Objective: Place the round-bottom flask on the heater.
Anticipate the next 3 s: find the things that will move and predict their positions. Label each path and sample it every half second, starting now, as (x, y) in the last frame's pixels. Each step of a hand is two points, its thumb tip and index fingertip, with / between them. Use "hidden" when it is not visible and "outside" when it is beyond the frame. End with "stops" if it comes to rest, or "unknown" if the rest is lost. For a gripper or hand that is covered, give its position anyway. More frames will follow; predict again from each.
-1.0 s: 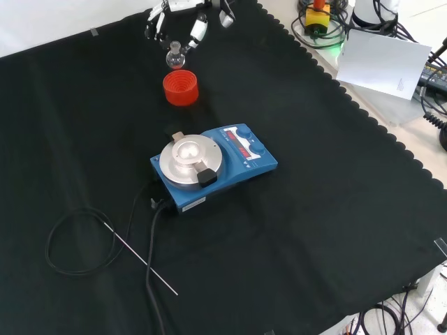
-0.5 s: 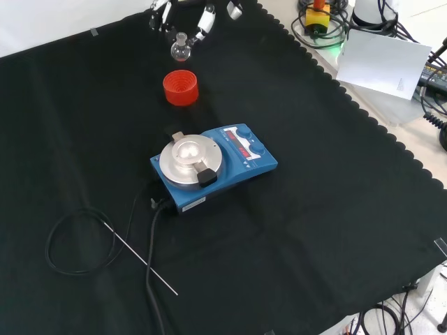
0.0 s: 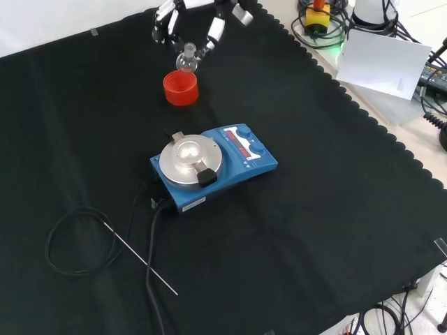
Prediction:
small glass round-bottom flask: (187, 60) (188, 85) (180, 110) (183, 135) (189, 144) stops
white robot hand: (197, 56)/(181, 50) (198, 81)/(182, 75) (191, 106)/(174, 101) (194, 130)/(177, 126) (200, 138)/(182, 135) (199, 140)/(180, 138) (196, 137)/(174, 138)

